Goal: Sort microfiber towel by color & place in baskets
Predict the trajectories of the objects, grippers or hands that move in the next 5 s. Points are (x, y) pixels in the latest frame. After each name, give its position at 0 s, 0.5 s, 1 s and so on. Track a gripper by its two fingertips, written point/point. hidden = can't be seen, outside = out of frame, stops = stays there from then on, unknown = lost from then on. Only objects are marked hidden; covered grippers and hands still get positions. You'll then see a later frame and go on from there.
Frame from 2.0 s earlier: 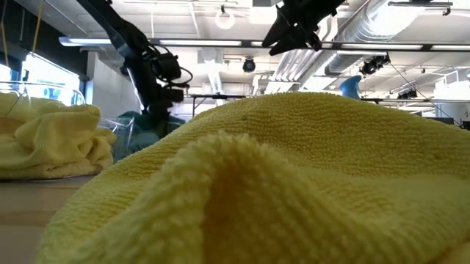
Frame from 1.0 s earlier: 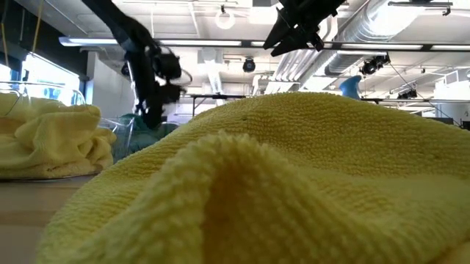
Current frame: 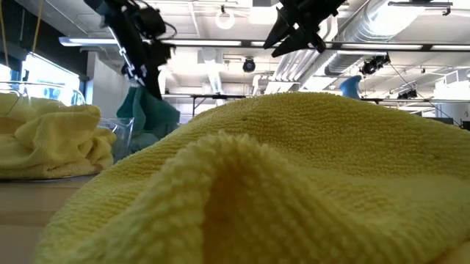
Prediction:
green microfiber towel: (148, 114) (145, 116) (145, 133) stops
yellow microfiber towel: hidden hidden hidden hidden hidden hidden hidden hidden (234, 97) (196, 85) (149, 70)
robot's left gripper: (159, 98)/(159, 98) (154, 95)/(154, 95) (166, 131)/(166, 131) (167, 151)/(171, 150) (172, 112)/(178, 110) (209, 102)/(215, 100) (224, 132)/(230, 132) (221, 153)/(222, 153) (227, 76)/(227, 76) (173, 1)/(173, 1) outside
robot's right gripper: (264, 49)/(272, 56) (313, 93)/(319, 97) (322, 100)/(326, 104) (325, 86)/(328, 91) (326, 84)/(328, 89) (325, 85)/(327, 89) (324, 84)/(327, 88) (325, 84)/(327, 88) (326, 85)/(327, 88) (327, 82)/(328, 84) (331, 83)/(331, 83)

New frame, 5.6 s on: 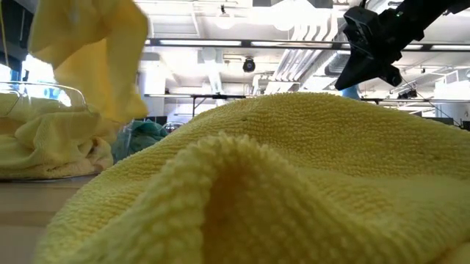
yellow microfiber towel: (93, 53) (76, 86) (77, 115) (78, 125) (79, 129) stops
robot's left gripper: outside (67, 51)/(67, 51) (80, 102)/(80, 102) (86, 144)/(86, 144) (86, 154)/(89, 154) (88, 130)/(97, 131) (97, 94)/(106, 92) (147, 67)/(152, 60) (161, 69)/(161, 63) (165, 66)/(164, 59) (167, 65)/(166, 59)
robot's right gripper: (336, 89)/(337, 89) (336, 89)/(336, 89) (339, 92)/(339, 92) (346, 98)/(346, 98) (346, 98)/(346, 98) (346, 98)/(346, 98) (346, 97)/(346, 98) (349, 99)/(350, 99) (350, 99)/(350, 99) (365, 90)/(365, 90) (398, 104)/(398, 104)

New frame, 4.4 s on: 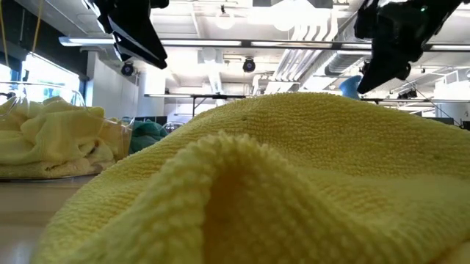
teal microfiber towel: hidden hidden hidden hidden (427, 128) (396, 94) (338, 52) (296, 37) (293, 36) (251, 50) (174, 85)
robot's left gripper: (164, 66)/(164, 59) (166, 65)/(166, 59) (167, 65)/(166, 59) (168, 65)/(167, 59) (182, 60)/(184, 55) (196, 56)/(200, 49) outside outside (290, 3)/outside (251, 23)/(251, 23) (175, 64)/(175, 64)
robot's right gripper: (360, 93)/(360, 93) (395, 102)/(395, 102) (419, 116)/(421, 118) (445, 168)/(447, 168) (418, 154)/(419, 155) (377, 63)/(377, 63) (334, 18)/(334, 18) outside outside outside/(300, 6) (303, 13)/(310, 20)

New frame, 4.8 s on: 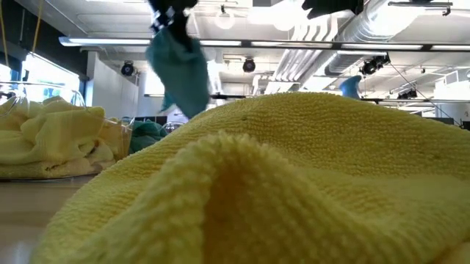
teal microfiber towel: (179, 72) (165, 104) (162, 122) (159, 133) (159, 134) (159, 135) (160, 127) (159, 128) (159, 132) stops
robot's left gripper: (189, 52)/(189, 52) (175, 92)/(175, 92) (175, 123)/(175, 123) (178, 140)/(178, 140) (178, 145)/(178, 145) (174, 144)/(174, 145) (172, 107)/(172, 108) (166, 107)/(168, 107) (162, 148)/(163, 149) (158, 121)/(160, 122) (150, 92)/(154, 91)
robot's right gripper: (303, 10)/(307, 19) (304, 14)/(312, 21) (304, 14)/(313, 21) (307, 21)/(316, 27) (309, 28)/(318, 33) (311, 30)/(320, 35) (313, 32)/(322, 37) (316, 36)/(324, 40) (315, 36)/(324, 41) (316, 37)/(325, 41) (324, 44)/(332, 46)

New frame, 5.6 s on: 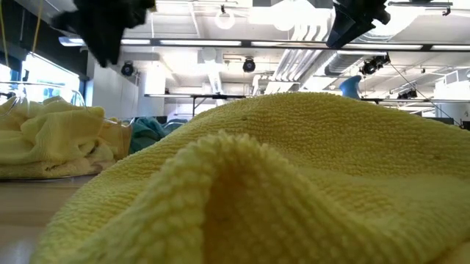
yellow microfiber towel: hidden hidden hidden hidden (12, 33) (45, 45) (78, 53) (68, 56) (40, 75) (38, 104) (37, 119)
robot's left gripper: (106, 66)/(114, 64) outside outside outside outside outside outside outside (56, 42)/(56, 42) (32, 114)/(32, 114) (21, 127)/(35, 129)
robot's right gripper: (328, 47)/(335, 48) (328, 47)/(336, 49) (328, 47)/(336, 51) (326, 50)/(335, 53) (327, 57)/(335, 59) (328, 57)/(335, 58) stops

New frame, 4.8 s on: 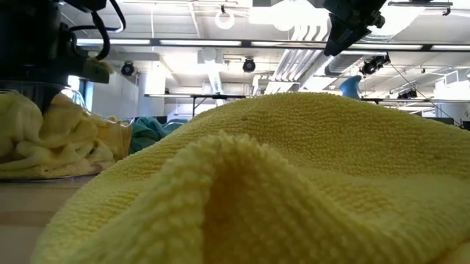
yellow microfiber towel: (37, 122) (37, 114) (36, 114) (35, 125) (35, 123) (35, 115) stops
robot's left gripper: (22, 130)/(27, 131) (28, 94)/(48, 94) outside/(11, 81) outside outside/(1, 122) (43, 79)/(58, 77) (113, 73)/(119, 68) (138, 72)/(137, 69) (132, 47)/(131, 43) (129, 44)/(129, 40) (135, 46)/(135, 43)
robot's right gripper: (326, 56)/(333, 56) (326, 56)/(333, 56) (327, 56)/(333, 56) (327, 56)/(333, 56) (327, 56)/(333, 56) (326, 55)/(332, 55) (313, 48)/(320, 51) (273, 52)/(281, 58) (244, 87)/(254, 91) (250, 167)/(262, 167) (258, 155)/(259, 155)

